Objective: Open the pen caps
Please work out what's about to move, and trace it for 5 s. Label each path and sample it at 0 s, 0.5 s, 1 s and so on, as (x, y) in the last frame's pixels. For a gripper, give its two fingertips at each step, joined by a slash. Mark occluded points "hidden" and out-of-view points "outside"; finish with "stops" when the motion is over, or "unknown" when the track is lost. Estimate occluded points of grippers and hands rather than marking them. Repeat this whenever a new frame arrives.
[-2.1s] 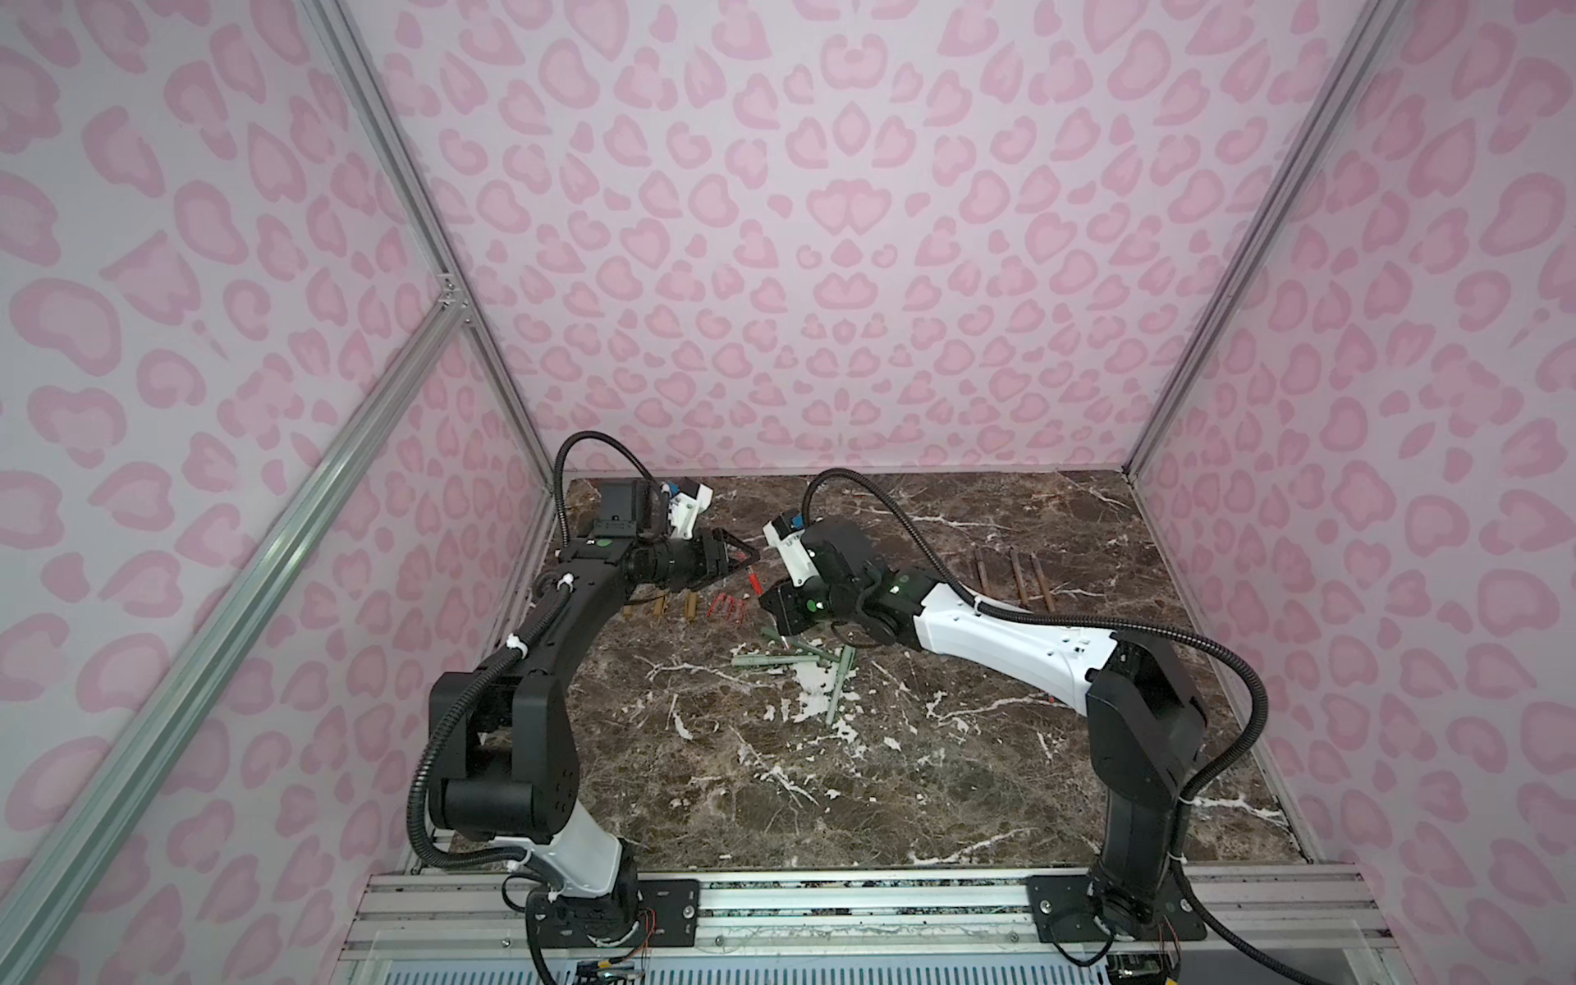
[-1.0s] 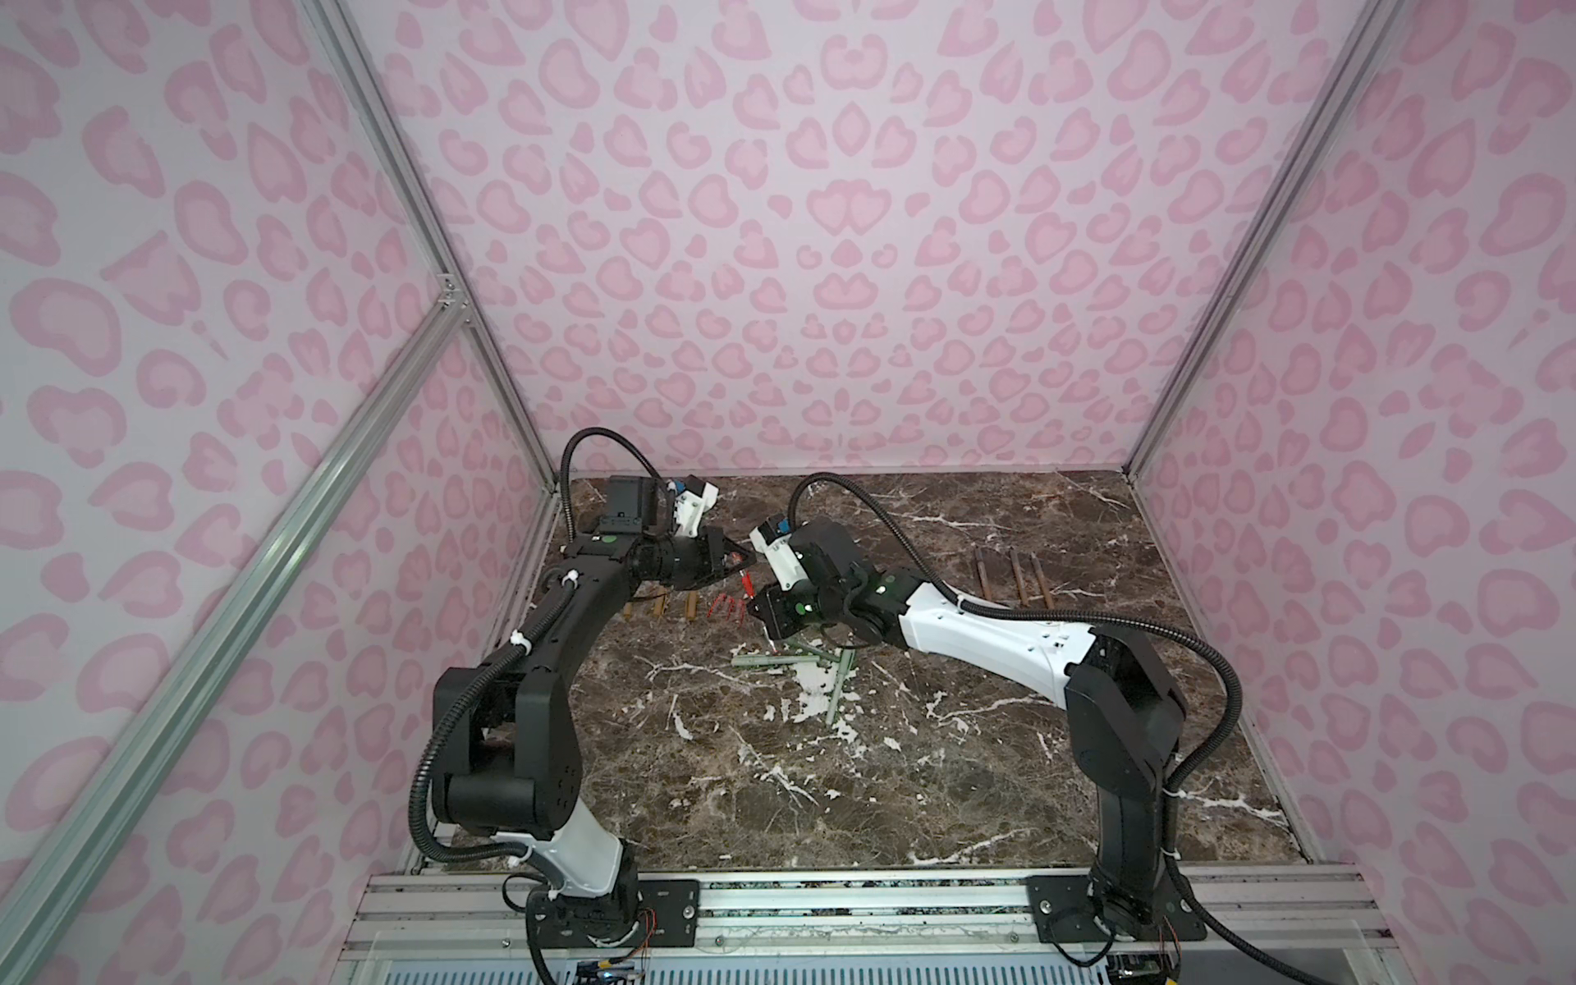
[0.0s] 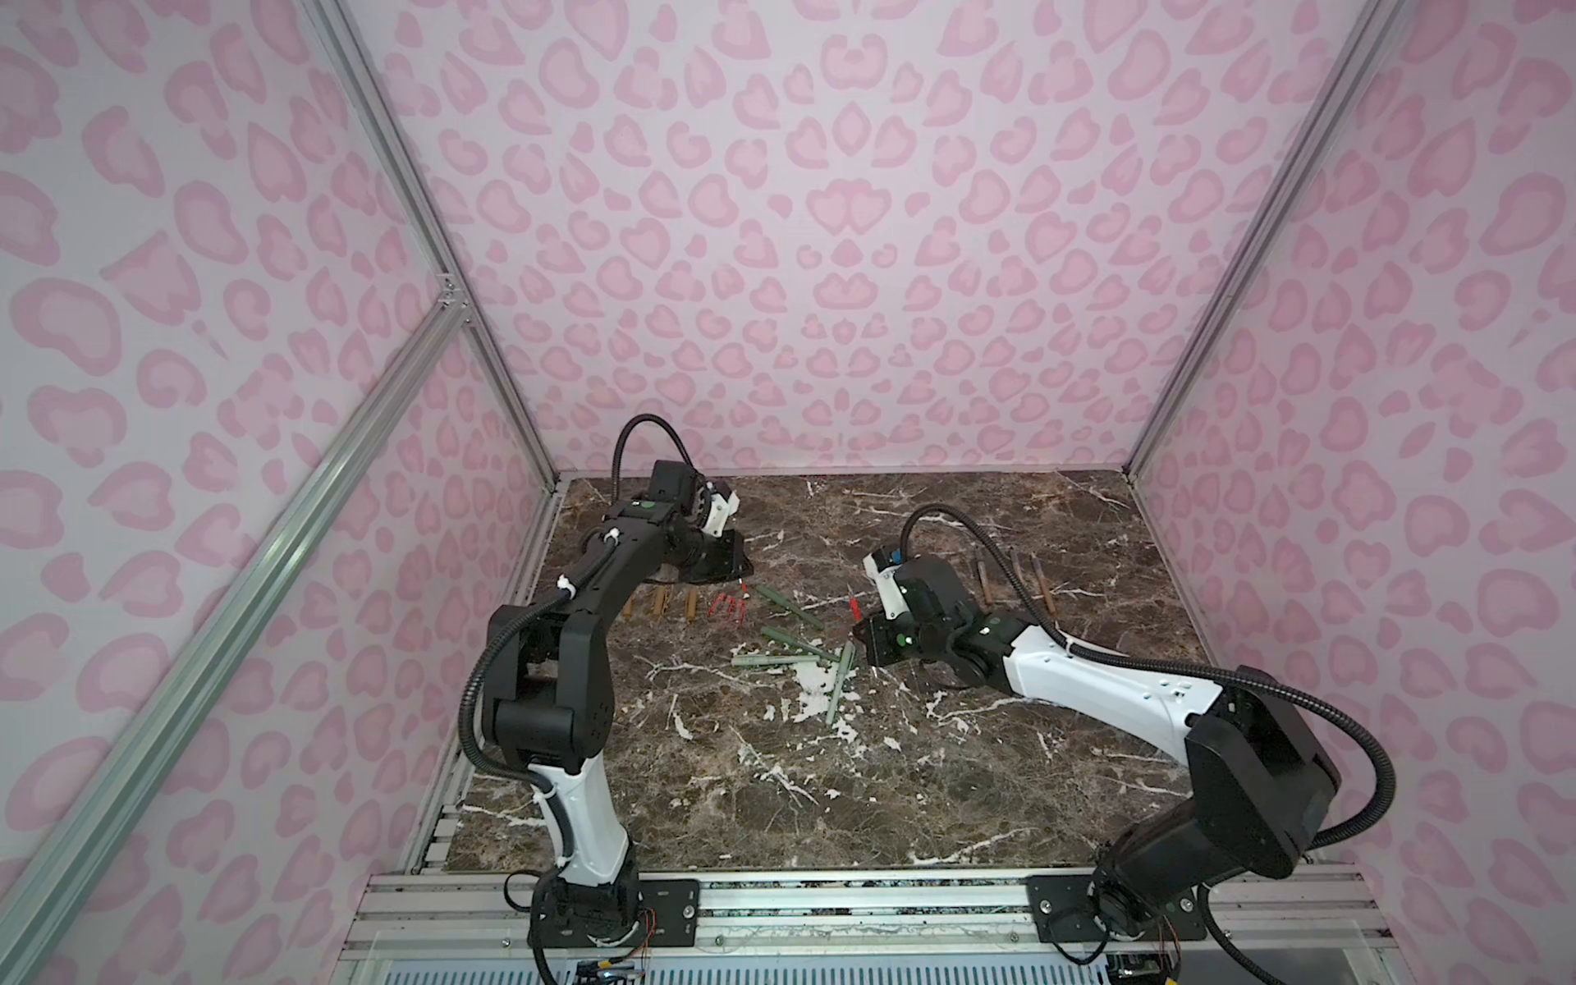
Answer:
red pen: (862, 630) (941, 618) (975, 633) (997, 643) (1010, 648) (1015, 650) (1015, 650) (1015, 650) (1015, 650) hidden hidden
robot's left gripper: (748, 571)/(753, 571) (754, 599)/(758, 599) (749, 607)/(757, 607) (742, 592)/(757, 592) (698, 596)/(744, 602) (655, 592)/(712, 594) (646, 588)/(705, 589) (638, 587)/(699, 588) stops
robot's right gripper: (855, 632)/(858, 631) (935, 619)/(938, 619) (972, 636)/(975, 636) (988, 645)/(991, 645) (1005, 647)/(1008, 647) (1007, 652)/(1010, 652) (1002, 645)/(1016, 645) (976, 601)/(996, 600) (855, 579)/(876, 572) (789, 606)/(807, 595) (792, 614)/(804, 606)

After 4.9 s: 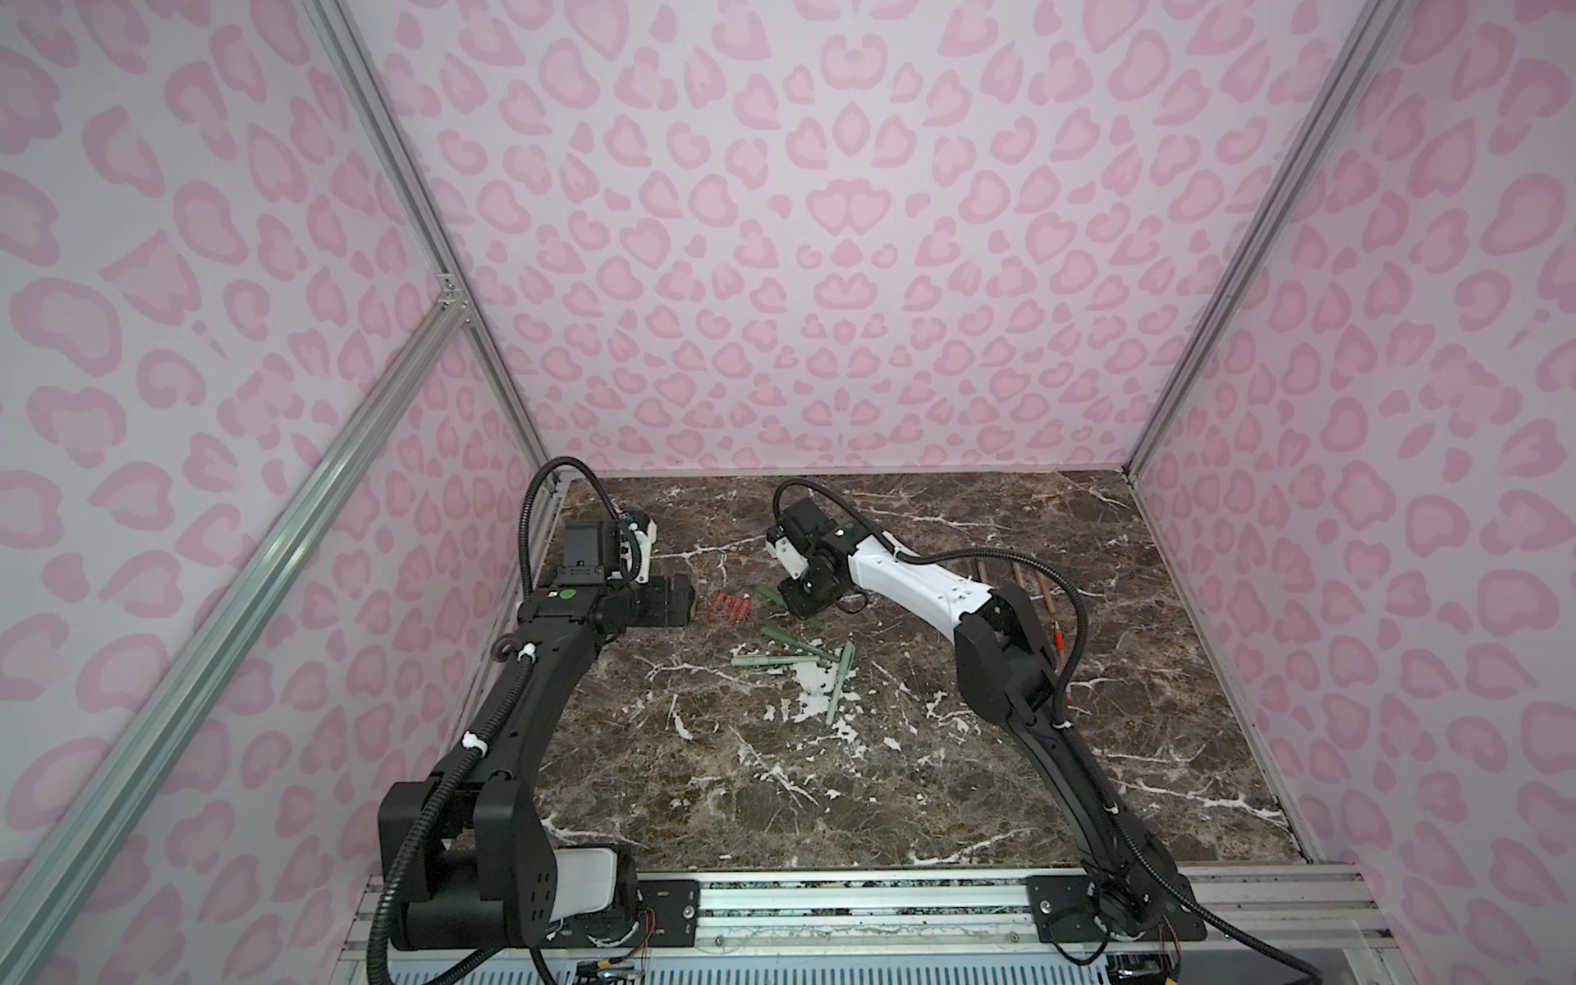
dark green pen: (793, 608) (793, 608) (775, 601) (758, 595) (744, 592) (740, 599) (763, 632) (808, 638) (896, 597) (943, 582) (968, 579)
dark green pen cap: (771, 596) (771, 596) (757, 583) (744, 571) (732, 565) (726, 566) (705, 554) (682, 552) (653, 629) (643, 663) (643, 673)
robot's left gripper: (633, 594)/(692, 595) (635, 591)/(693, 592) (664, 576)/(717, 572) (715, 559)/(739, 547) (735, 549)/(737, 548) (733, 552)/(738, 549) (721, 563)/(725, 560) (687, 546)/(693, 545) (651, 627)/(659, 627) (637, 661)/(645, 662) (639, 669)/(647, 669)
robot's right gripper: (790, 611)/(805, 603) (794, 605)/(796, 604) (800, 586)/(802, 585) (753, 583)/(756, 582) (736, 586)/(738, 585) (730, 588)/(733, 587) (737, 606)/(740, 605) (801, 628)/(804, 627) (894, 577)/(897, 576) (952, 568)/(955, 569) (970, 572)/(974, 572)

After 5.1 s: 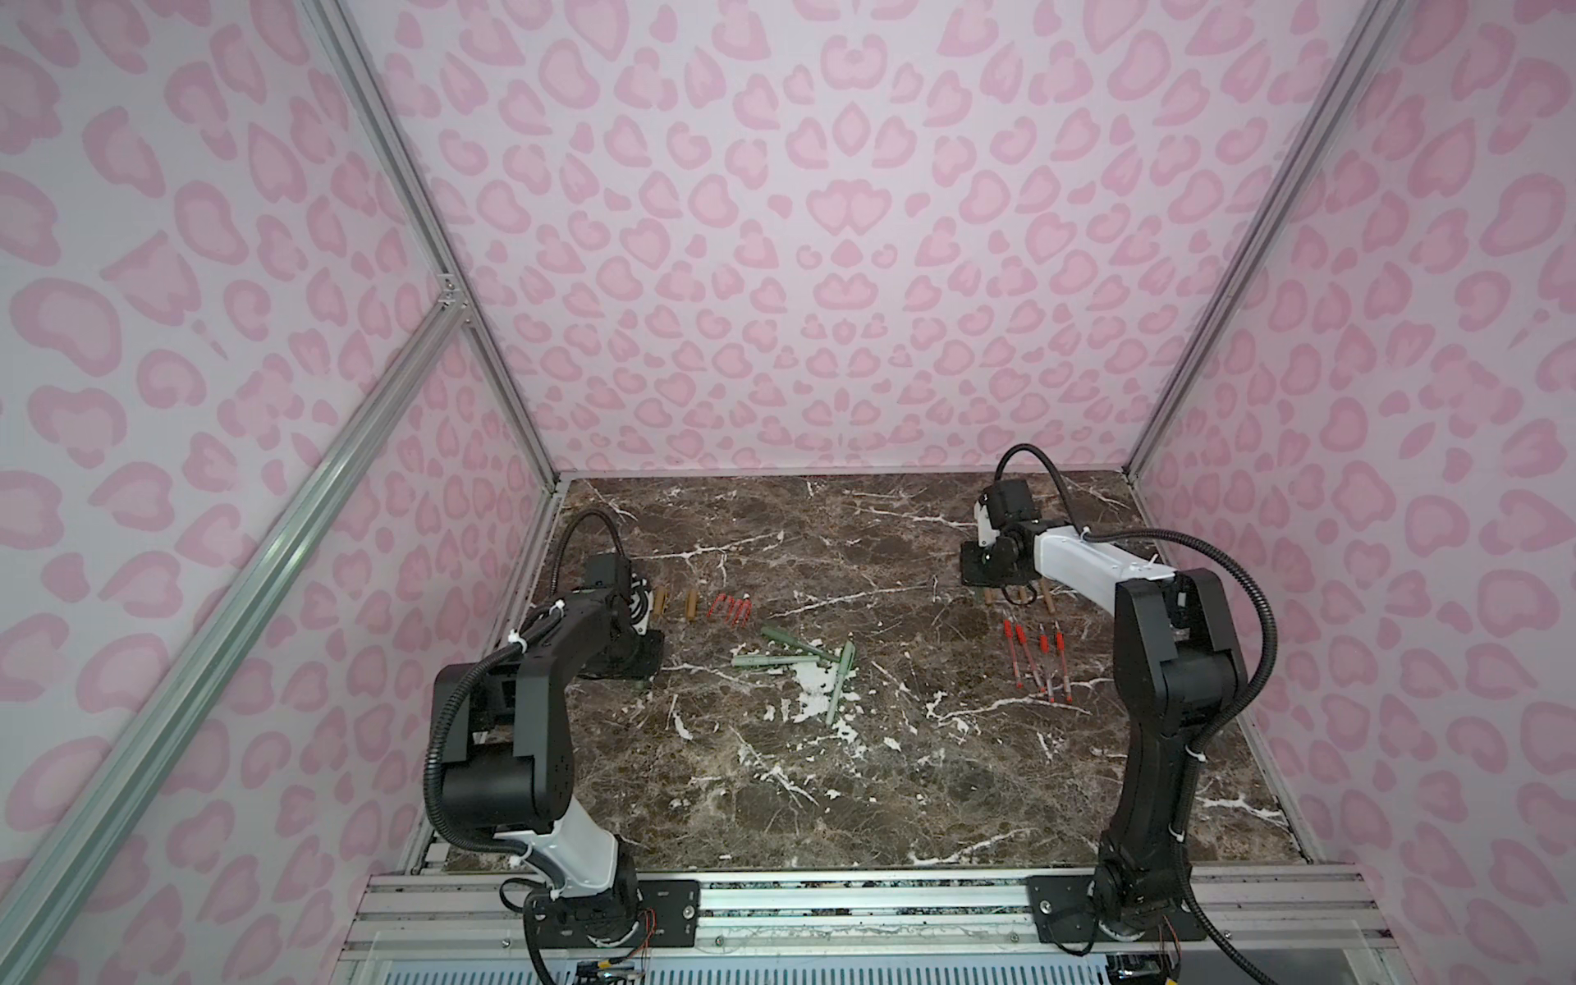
dark green pen: (798, 645) (798, 645) (798, 645) (798, 645) (798, 645) (798, 645) (798, 645) (800, 639) (801, 620) (777, 599) (743, 601)
dark green pen cap: (776, 633) (776, 633) (776, 633) (776, 633) (776, 633) (776, 633) (776, 633) (778, 625) (780, 603) (761, 574) (730, 574)
robot's left gripper: (638, 669)/(649, 669) (629, 654)/(658, 655) (620, 617)/(679, 624) (622, 610)/(681, 615) (624, 605)/(683, 609) (632, 600)/(689, 603) (632, 599)/(690, 601) (632, 598)/(690, 601) (653, 587)/(706, 589) (694, 586)/(726, 573) (712, 567)/(735, 557)
robot's right gripper: (971, 574)/(974, 574) (970, 565)/(973, 565) (966, 572)/(973, 572) (962, 570)/(977, 570) (912, 562)/(936, 558) (807, 615)/(826, 603) (795, 648)/(809, 635) (803, 647)/(810, 641) (809, 612)/(813, 610) (769, 598)/(773, 597) (732, 595)/(736, 594)

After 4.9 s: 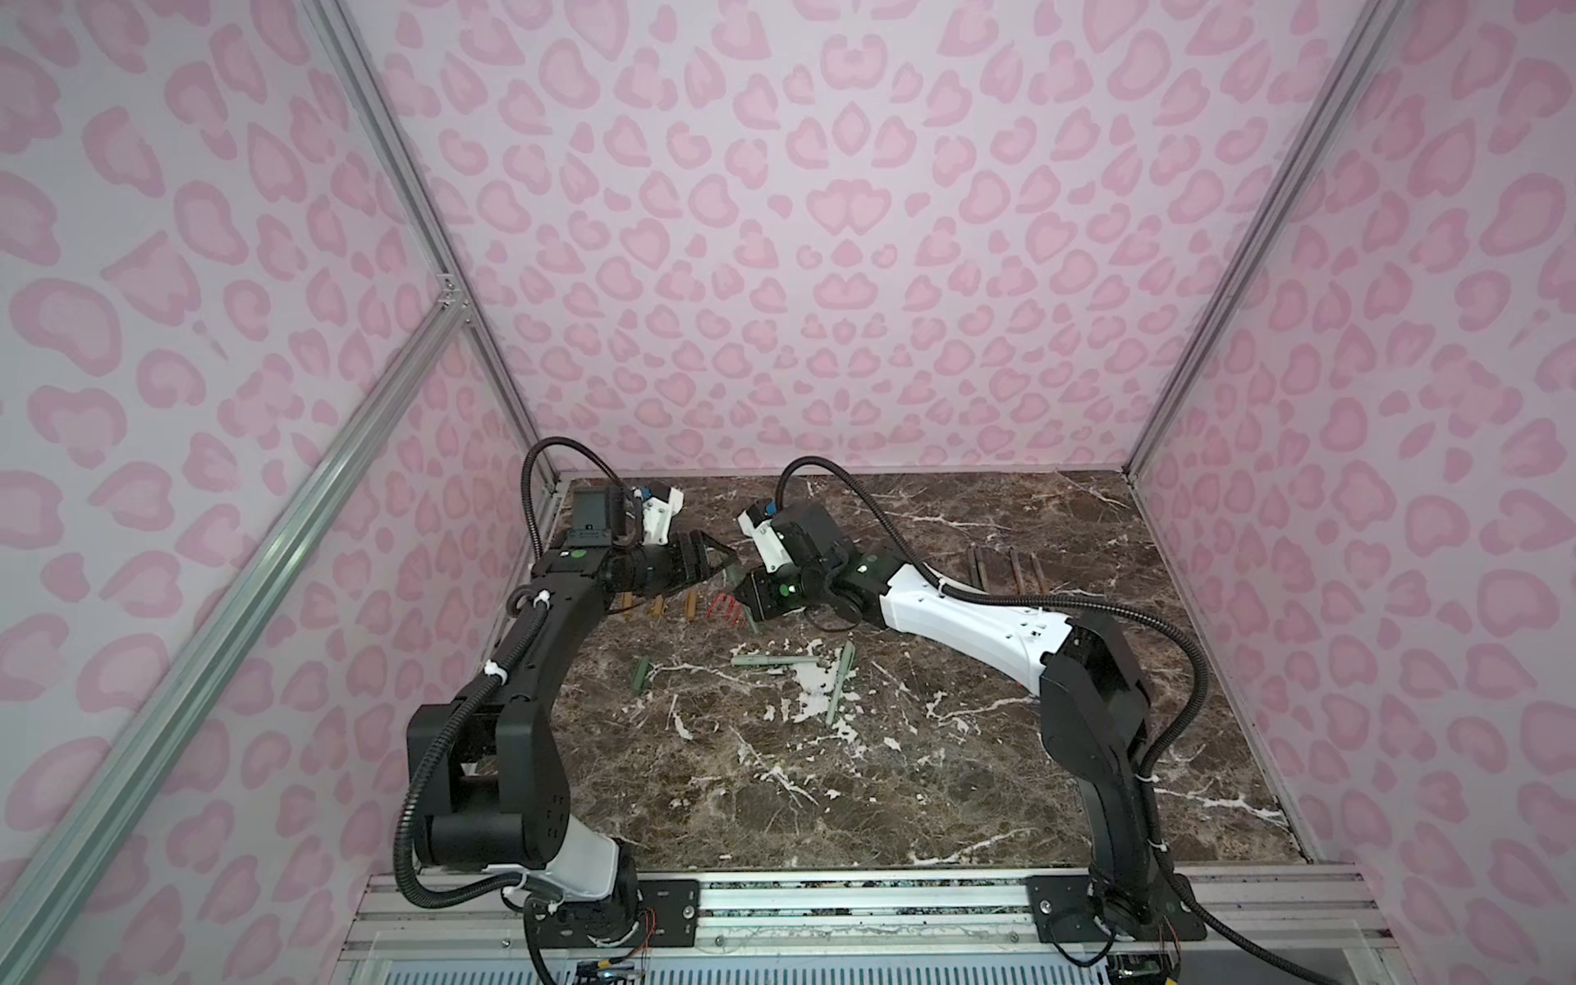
dark green pen: (744, 601) (738, 604) (737, 614) (749, 644) (796, 642) (865, 613) (903, 600) (930, 593) (946, 588) (954, 583) (960, 579)
dark green pen cap: (731, 574) (724, 575) (716, 572) (704, 555) (684, 581) (664, 653) (660, 676) stops
robot's left gripper: (709, 568)/(735, 556) (726, 559)/(728, 558) (723, 559)/(728, 557) (719, 567)/(725, 564) (688, 563)/(694, 561) (669, 648)/(676, 647) (666, 669)/(673, 670) (659, 672)/(666, 672) (654, 662)/(673, 663) (640, 625)/(684, 632) (625, 617)/(685, 623)
robot's right gripper: (736, 594)/(740, 592) (726, 599)/(730, 598) (722, 603)/(726, 602) (730, 617)/(733, 615) (791, 643)/(794, 642) (858, 597)/(861, 597) (901, 587)/(905, 587) (926, 584)/(930, 584) (948, 588)/(951, 588) (954, 575)/(958, 575) (955, 573)/(958, 573)

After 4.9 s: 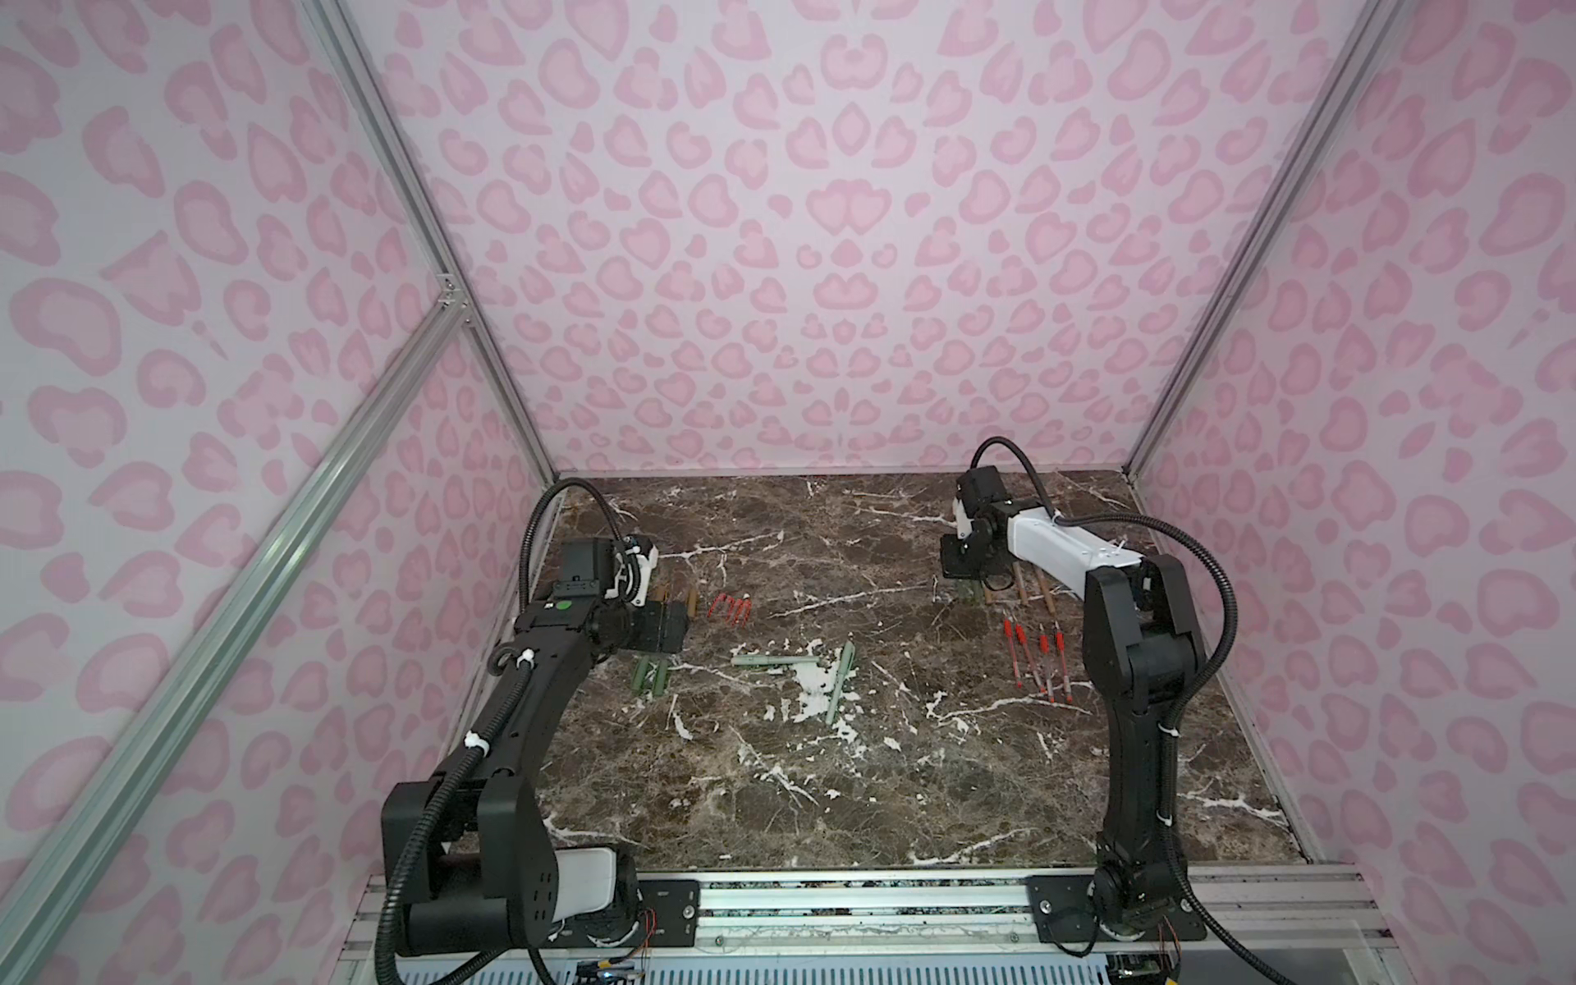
light green pen: (776, 660) (776, 660) (776, 660) (776, 660) (776, 660) (776, 660) (774, 651) (764, 630) (743, 609) (731, 611) (729, 612)
light green pen cap: (749, 660) (749, 660) (749, 660) (749, 660) (749, 660) (749, 660) (749, 643) (743, 613) (727, 584) stops
robot's left gripper: (627, 618)/(687, 624) (621, 617)/(680, 621) (620, 616)/(679, 618) (621, 613)/(679, 615) (620, 611)/(679, 612) (620, 611)/(679, 612) (622, 610)/(681, 611) (660, 590)/(708, 580) (702, 584)/(727, 570) (721, 568)/(723, 567) (719, 568)/(724, 566)
robot's right gripper: (955, 570)/(958, 570) (953, 576)/(965, 576) (943, 558)/(964, 558) (824, 608)/(842, 592) (784, 654)/(797, 634) (779, 666)/(789, 650) (783, 667)/(784, 665) (771, 633)/(773, 631) (740, 604)/(742, 603) (721, 607)/(724, 606) (715, 611)/(719, 609)

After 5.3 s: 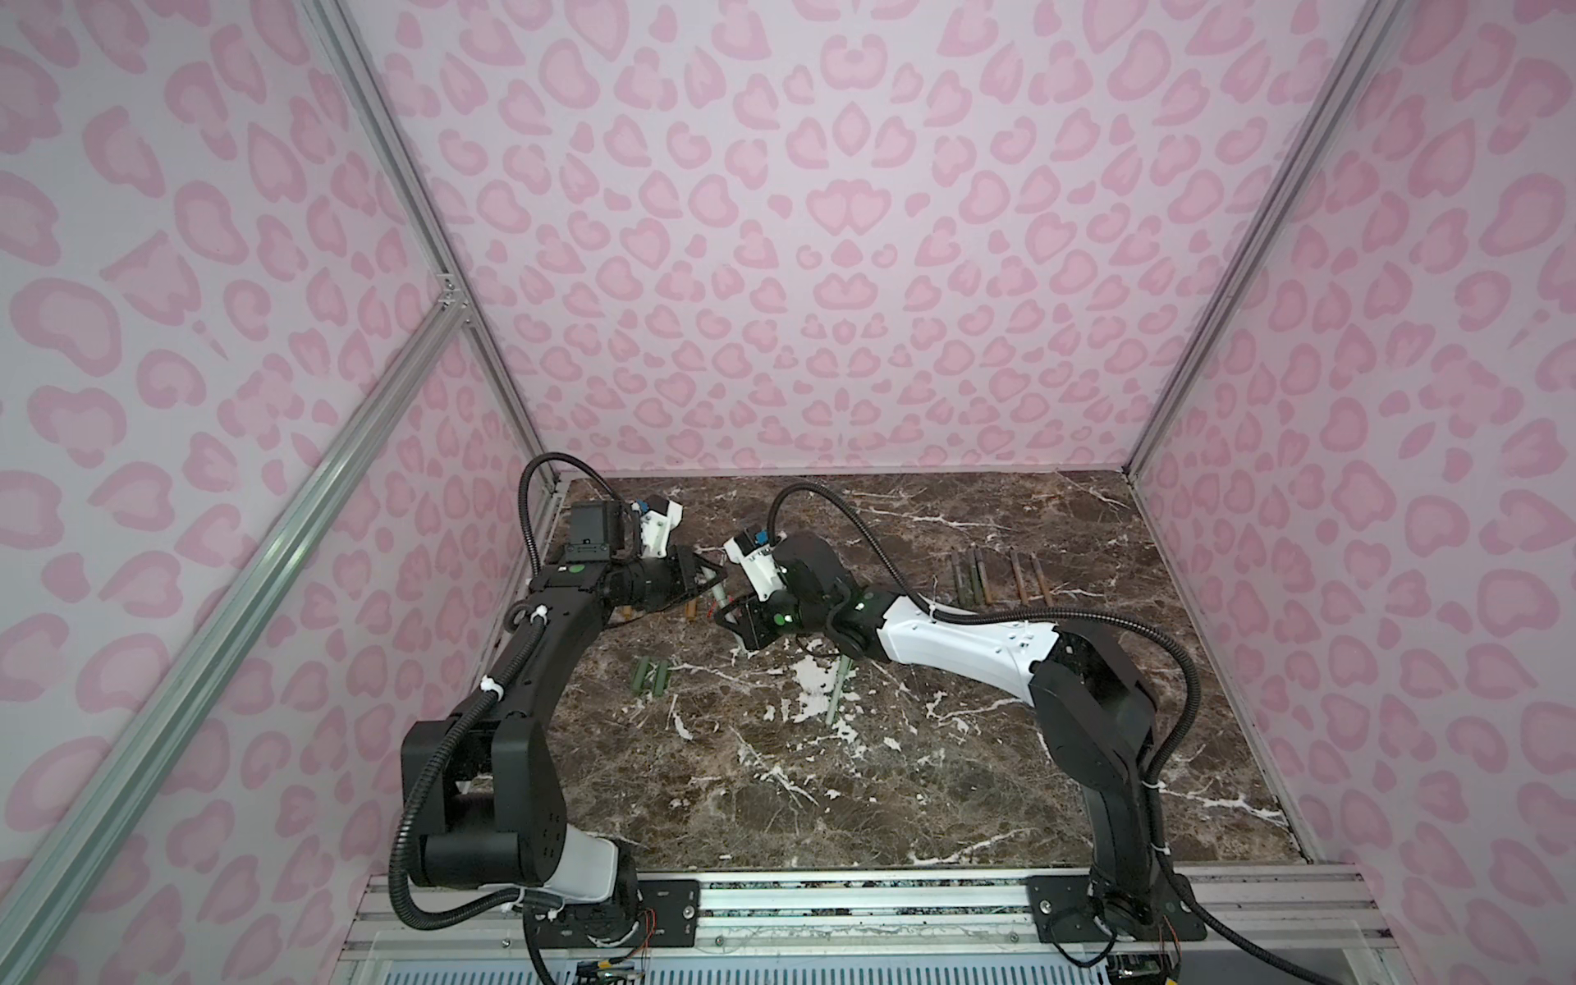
light green pen: (729, 618) (781, 665) (861, 641) (931, 656) (966, 658) (989, 660) stops
light green pen cap: (714, 586) (697, 584) (692, 659) (692, 679) stops
robot's left gripper: (718, 574)/(723, 572) (701, 572)/(706, 570) (700, 654)/(707, 653) (695, 678)/(702, 677) (688, 675)/(703, 675) (672, 637)/(708, 638) (657, 615)/(714, 622) (647, 610)/(704, 616) stops
robot's right gripper: (719, 620)/(723, 618) (775, 658)/(779, 656) (859, 625)/(863, 624) (935, 647)/(939, 647) (971, 647)/(976, 647) (988, 652)/(992, 652) (986, 657)/(992, 658) (978, 652)/(995, 654) (949, 640)/(976, 641) (858, 666)/(891, 663) (839, 678)/(869, 675)

